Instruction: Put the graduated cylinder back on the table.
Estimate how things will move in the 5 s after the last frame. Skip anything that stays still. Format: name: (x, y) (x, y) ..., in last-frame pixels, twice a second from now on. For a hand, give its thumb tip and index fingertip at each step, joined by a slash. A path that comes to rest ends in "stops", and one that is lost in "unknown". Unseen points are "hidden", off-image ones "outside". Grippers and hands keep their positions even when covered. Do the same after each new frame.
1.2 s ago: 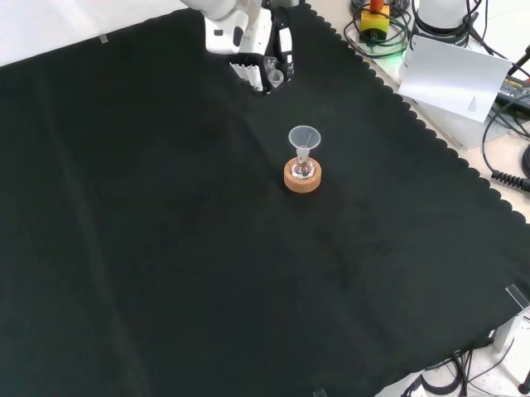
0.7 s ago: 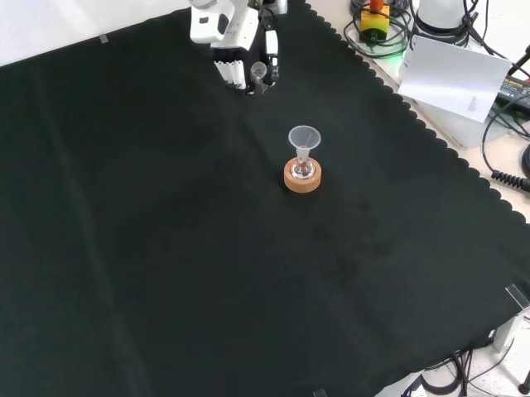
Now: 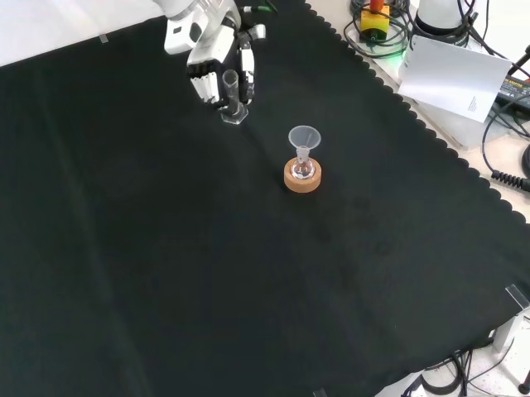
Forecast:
clear graduated cylinder: (233, 99) (223, 118) (218, 131) (211, 138) (207, 145) (204, 150) (204, 151) (203, 149) (201, 148) stops
five-fingered robot hand: (247, 101)/(227, 105) (235, 120)/(216, 127) (230, 136)/(211, 142) (224, 141)/(205, 148) (219, 148)/(200, 155) (216, 154)/(198, 160) (216, 157)/(198, 163) (215, 155)/(197, 162) (215, 152)/(193, 159) (215, 149)/(182, 156) (216, 145)/(169, 149)

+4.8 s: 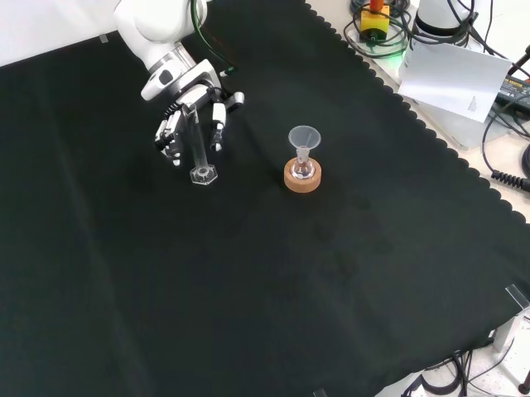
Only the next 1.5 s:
five-fingered robot hand: (216, 149)/(171, 155) (216, 138)/(165, 141) (216, 109)/(160, 106) (217, 79)/(158, 70)

